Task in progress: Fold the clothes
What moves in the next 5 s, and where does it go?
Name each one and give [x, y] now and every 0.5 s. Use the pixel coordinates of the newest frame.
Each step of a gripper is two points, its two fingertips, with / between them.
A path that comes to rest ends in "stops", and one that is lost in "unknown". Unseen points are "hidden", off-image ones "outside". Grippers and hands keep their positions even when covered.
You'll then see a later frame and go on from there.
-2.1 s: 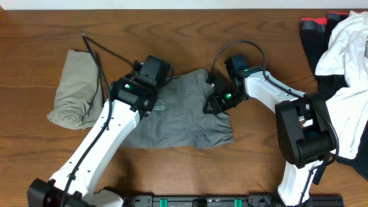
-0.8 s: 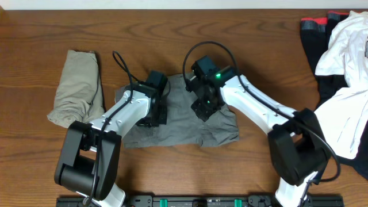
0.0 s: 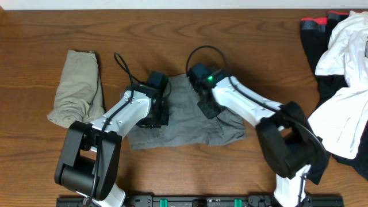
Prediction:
grey shorts: [183, 112] [183, 112] [184, 112] [184, 112] [186, 110] [186, 110] [186, 110] [190, 108] [196, 104] [201, 104] [205, 103]
robot's right gripper: [215, 109]/[218, 108] [196, 114]/[207, 105] [203, 114]/[210, 109] [195, 122]/[205, 112] [205, 113]/[209, 110] [196, 121]/[206, 111] [206, 110]/[206, 110] [219, 96]/[219, 96] [239, 87]/[239, 87] [269, 79]/[278, 80] [247, 81]/[247, 81]

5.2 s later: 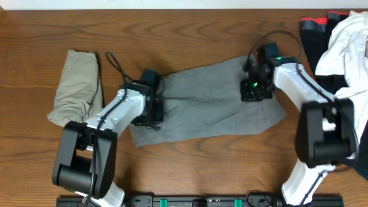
grey shorts: [207, 103] [204, 103] [204, 103] [207, 102] [209, 102] [190, 101] [180, 100] [189, 98] [196, 98] [205, 99] [214, 101]
robot's left gripper: [153, 121]/[153, 121] [135, 120]/[147, 115] [120, 127]/[138, 116] [129, 121]/[146, 108] [143, 112]/[148, 107] [138, 115]/[138, 115] [133, 79]/[133, 79] [148, 75]/[148, 75] [161, 72]/[161, 72] [194, 77]/[194, 77] [231, 93]/[232, 94]
robot's right gripper: [242, 101]/[242, 101] [240, 102]/[241, 102] [242, 102]/[243, 102] [246, 101]/[246, 101] [246, 100]/[246, 100] [247, 95]/[247, 95] [254, 71]/[254, 71] [253, 73]/[255, 73] [241, 95]/[241, 95] [236, 96]/[236, 96] [236, 96]/[236, 96]

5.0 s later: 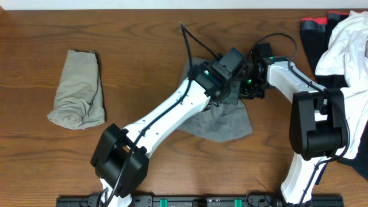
grey shorts: [214, 101] [213, 103] [210, 103] [208, 103] [209, 103] [209, 102] [210, 103] [211, 103] [169, 94] [117, 81] [91, 84]
robot's left gripper: [231, 93]/[232, 94] [222, 94]/[241, 97] [177, 88]/[198, 88] [175, 92]/[185, 92] [178, 104]/[185, 105] [162, 94]/[186, 93] [177, 98]/[198, 96] [192, 100]/[193, 100] [166, 77]/[166, 77] [96, 74]/[97, 74] [51, 95]/[65, 83]
robot's right gripper: [236, 96]/[236, 96] [238, 98]/[238, 98] [251, 94]/[255, 96] [220, 88]/[221, 88] [236, 92]/[237, 92] [240, 95]/[241, 95] [239, 94]/[240, 94] [238, 94]/[239, 94] [238, 72]/[240, 71] [240, 66]/[241, 66] [240, 66]/[241, 66]

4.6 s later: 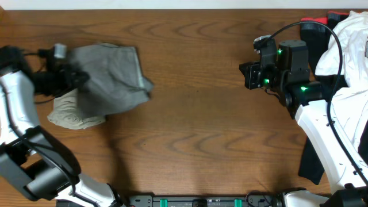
grey shorts: [106, 79] [87, 86] [90, 86] [90, 87] [90, 87] [87, 87] stops
robot's left gripper: [85, 78]/[85, 77] [51, 97]/[65, 84] [64, 66]/[64, 65] [67, 105]/[68, 104] [68, 107]/[74, 102] [66, 89]/[85, 83] [52, 120]/[90, 107] stops
robot's right gripper: [240, 66]/[241, 66] [240, 67]/[241, 67] [240, 66]/[241, 65] [240, 66]/[241, 65] [239, 66]/[241, 66] [246, 58]/[254, 54] [248, 72]/[280, 59] [246, 75]/[277, 63] [248, 75]/[280, 61] [257, 105]/[291, 94] [256, 120]/[290, 109]

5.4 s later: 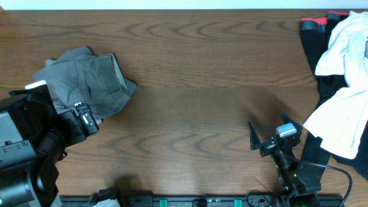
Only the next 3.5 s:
robot's left gripper: [51, 120]/[90, 107] [51, 120]/[90, 107] [51, 120]/[90, 107] [40, 100]/[82, 89] [89, 110]/[123, 109] [101, 117]/[132, 118] stops

